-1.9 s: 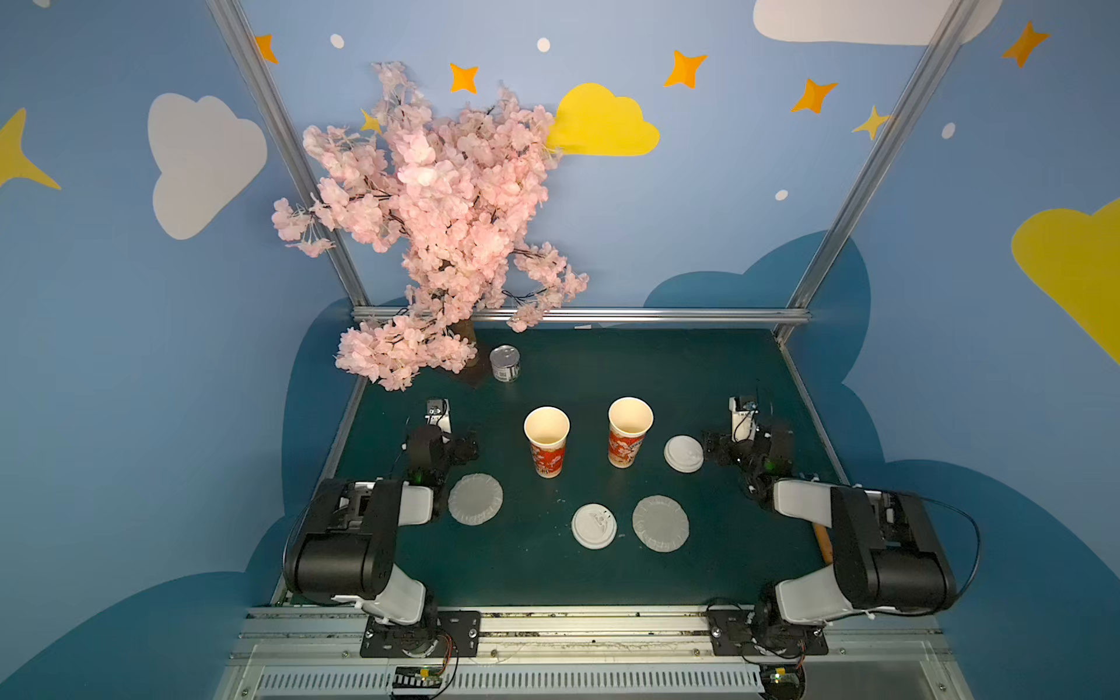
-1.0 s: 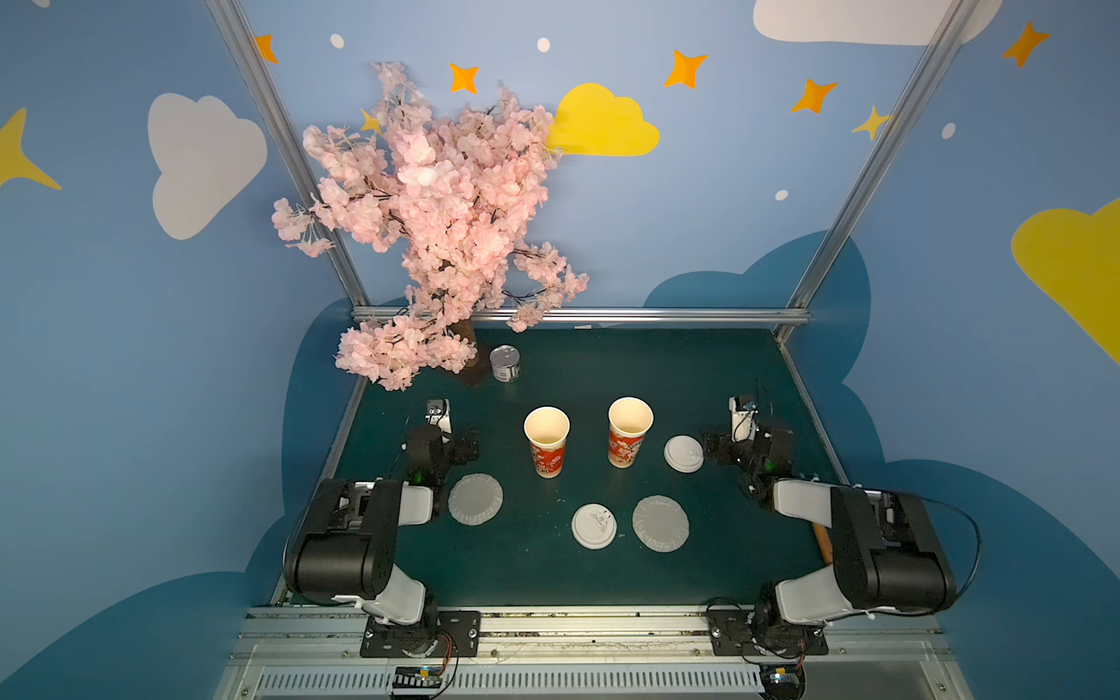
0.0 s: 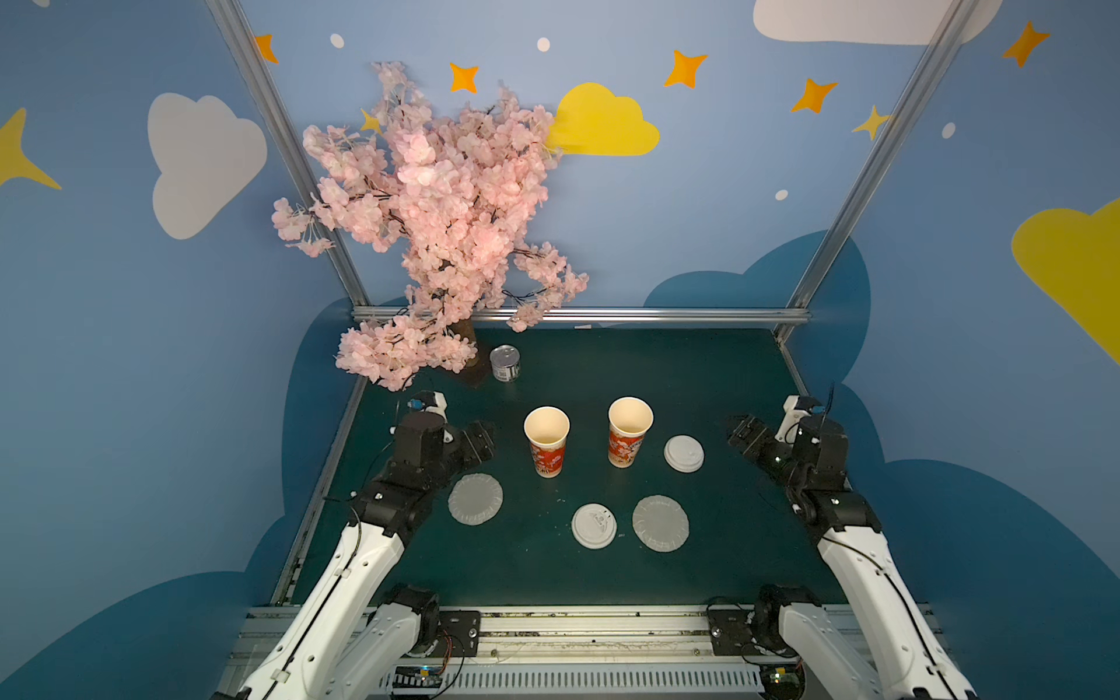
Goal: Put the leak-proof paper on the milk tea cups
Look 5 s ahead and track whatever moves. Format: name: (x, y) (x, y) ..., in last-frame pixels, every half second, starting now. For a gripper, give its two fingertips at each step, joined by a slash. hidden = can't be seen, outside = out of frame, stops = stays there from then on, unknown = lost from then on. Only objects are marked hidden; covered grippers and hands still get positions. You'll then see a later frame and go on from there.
robot's left gripper: (458, 440)/(492, 426) (542, 504)/(569, 501) (625, 517)/(645, 521) (630, 523)/(648, 524) (633, 523)/(652, 523) (636, 522)/(652, 520) (644, 510)/(658, 508) (644, 506)/(657, 504) (647, 498)/(658, 496) (645, 506)/(654, 505) (647, 509)/(650, 509)
robot's right gripper: (727, 418)/(756, 438) (696, 494)/(713, 505) (687, 518)/(696, 525) (680, 526)/(688, 530) stops

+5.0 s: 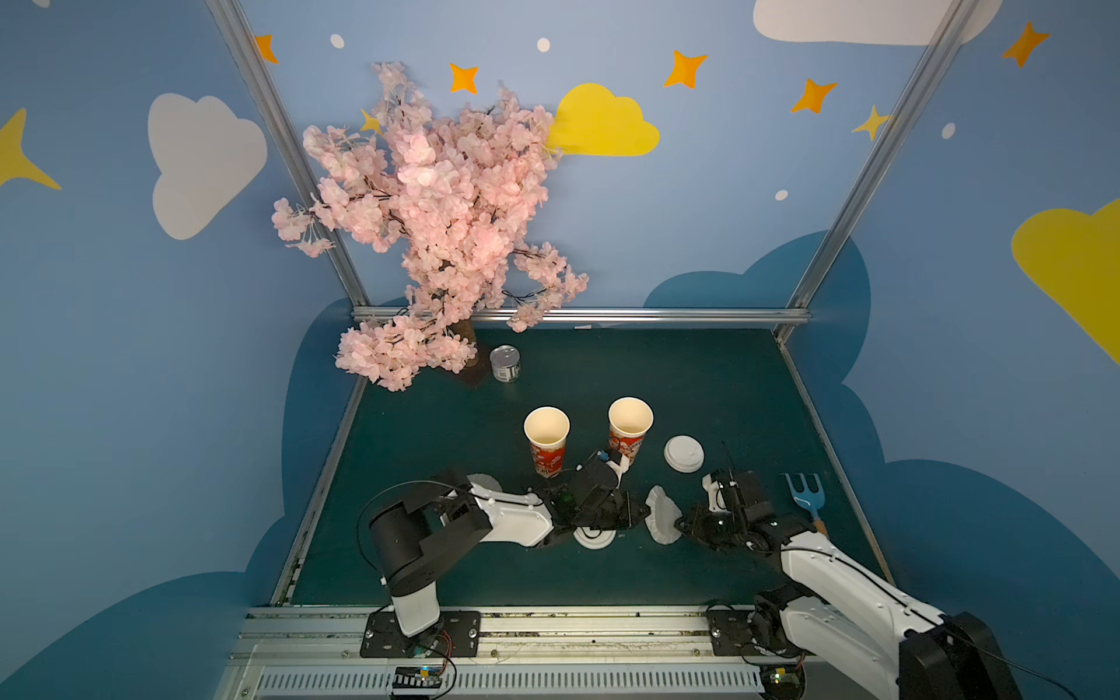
round translucent leak-proof paper: (663, 514) (652, 489) (640, 463) (597, 436) (549, 419) stops
robot's left gripper: (647, 509)/(650, 509) (648, 509)/(648, 509) (649, 478)/(649, 478) (575, 413)/(575, 413) (528, 418)/(528, 418) (521, 425)/(521, 425) (522, 429)/(522, 429) (520, 429)/(520, 429) (518, 432)/(521, 428) (510, 438)/(520, 427) (483, 436)/(510, 413)
robot's right gripper: (676, 524)/(684, 528) (682, 513)/(696, 520) (688, 462)/(719, 472) (659, 419)/(692, 426) (622, 412)/(655, 415) (614, 410)/(648, 412) (613, 409)/(646, 410) (613, 409)/(647, 410) (613, 409)/(646, 410) (613, 409)/(646, 411) (636, 409)/(675, 411)

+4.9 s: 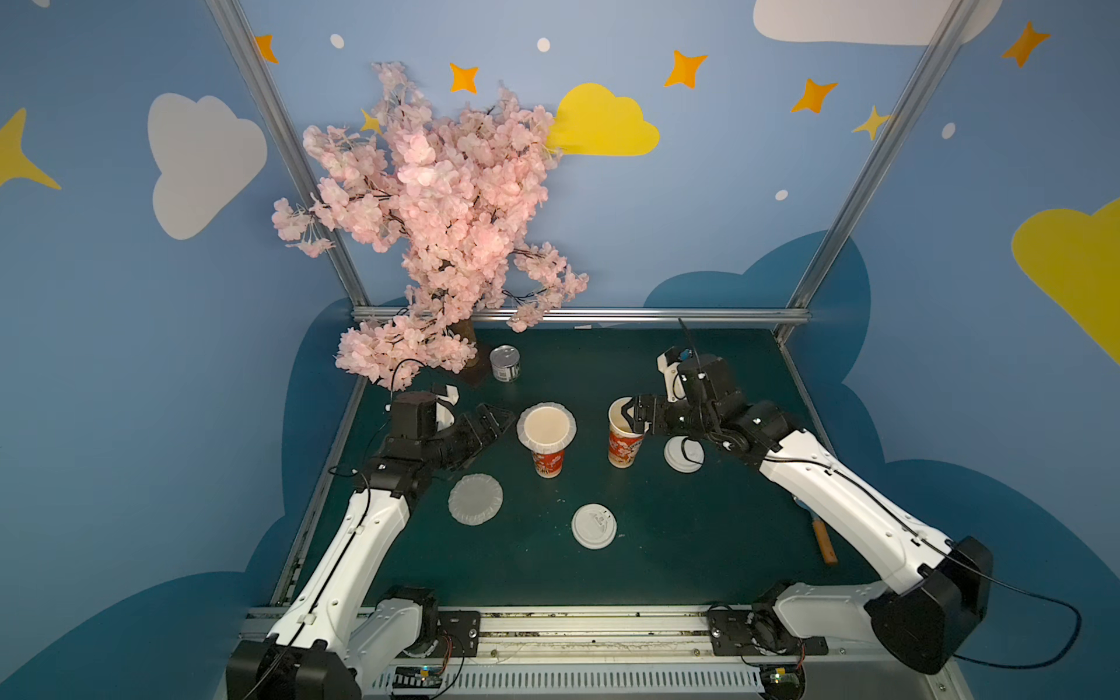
white plastic cup lid: (593, 525) (593, 525) (593, 525) hidden hidden hidden hidden hidden hidden hidden (593, 453)
robot's left gripper: (484, 438)/(511, 415) (499, 435)/(533, 422) (544, 485)/(587, 492) (570, 515)/(613, 528) (573, 517)/(610, 529) (577, 517)/(614, 531) (580, 510)/(618, 524) (578, 510)/(615, 523) (580, 511)/(614, 524) (587, 502)/(622, 516) (580, 462)/(617, 473)
robot's right gripper: (625, 409)/(663, 410) (670, 432)/(710, 440) (677, 431)/(717, 439) (685, 442)/(726, 449) (686, 451)/(726, 458) (684, 453)/(724, 460) (683, 455)/(722, 462) (683, 455)/(722, 463) (683, 455)/(722, 463) (682, 455)/(721, 463) (673, 446)/(711, 453)

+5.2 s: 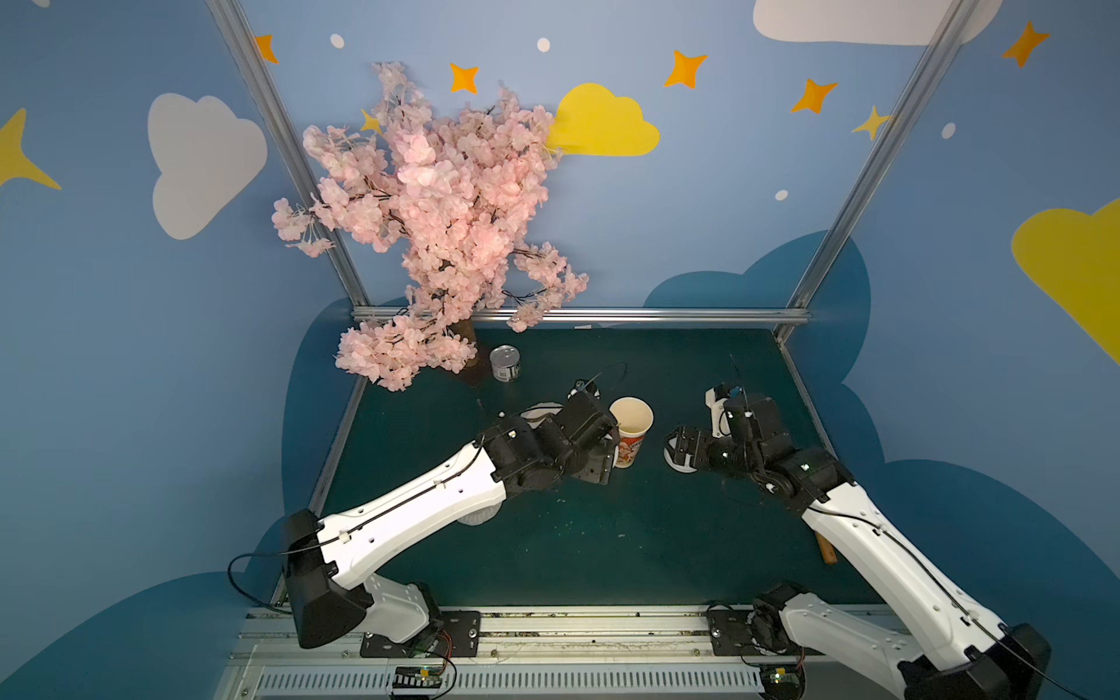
white plastic cup lid: (593, 453) (553, 422) stops
robot's left gripper: (570, 442)/(607, 452) (531, 411)/(567, 418) (531, 410)/(565, 418) stops
robot's right gripper: (666, 440)/(704, 446) (644, 424)/(681, 428) (632, 413)/(669, 416) stops

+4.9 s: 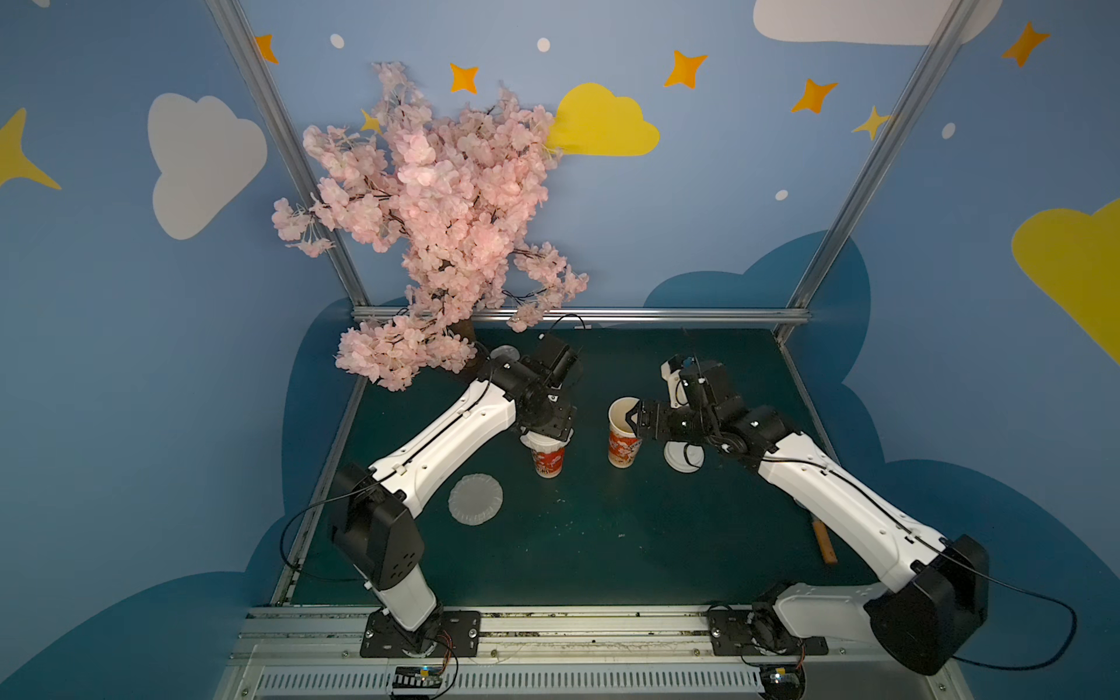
robot's left gripper: (529, 415)/(562, 426) (529, 416)/(563, 427) (529, 417)/(563, 427) (529, 417)/(563, 427) (530, 417)/(563, 427) (530, 417)/(564, 427) (530, 416)/(564, 426) (530, 417)/(564, 427) (527, 418)/(563, 428) (511, 418)/(549, 421) (516, 442)/(542, 431)
robot's right gripper: (627, 417)/(664, 419) (627, 414)/(663, 415) (624, 412)/(661, 413) (610, 385)/(629, 384) (568, 378)/(582, 379) (554, 399)/(567, 401) (550, 411)/(560, 412) stops

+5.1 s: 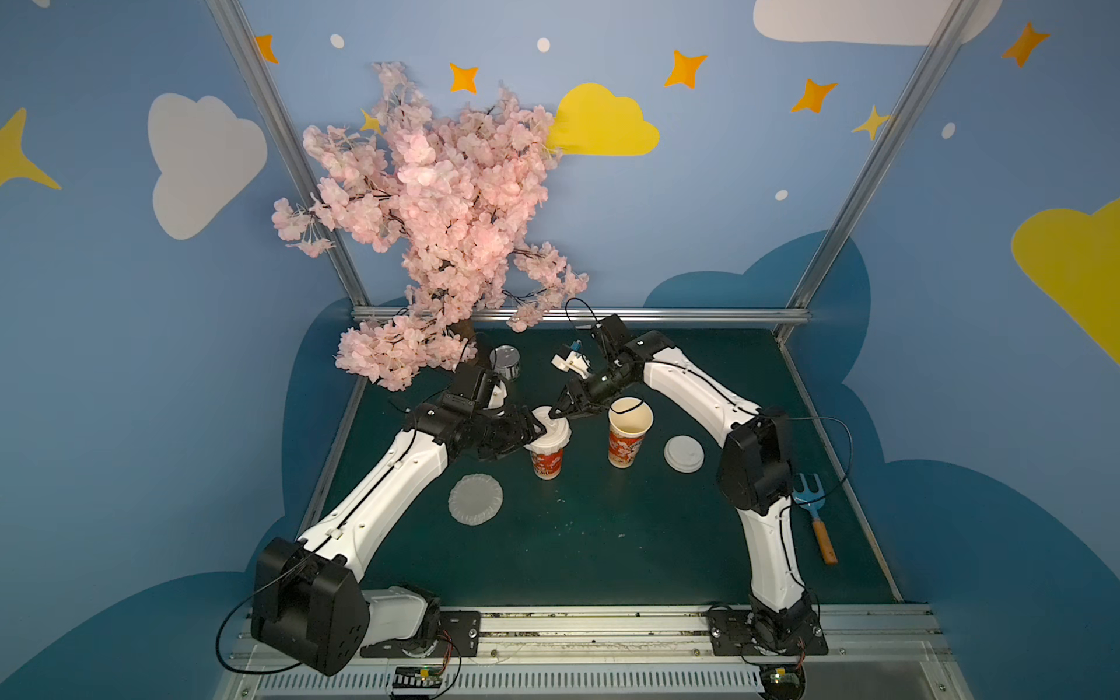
robot's left gripper: (519, 441)/(543, 429) (521, 449)/(544, 436) (524, 450)/(546, 438) (526, 452)/(547, 441) (527, 452)/(548, 441) (526, 451)/(548, 440) (508, 445)/(531, 432) (507, 441)/(529, 428) (509, 443)/(529, 430) (511, 429)/(532, 415) (511, 425)/(531, 410)

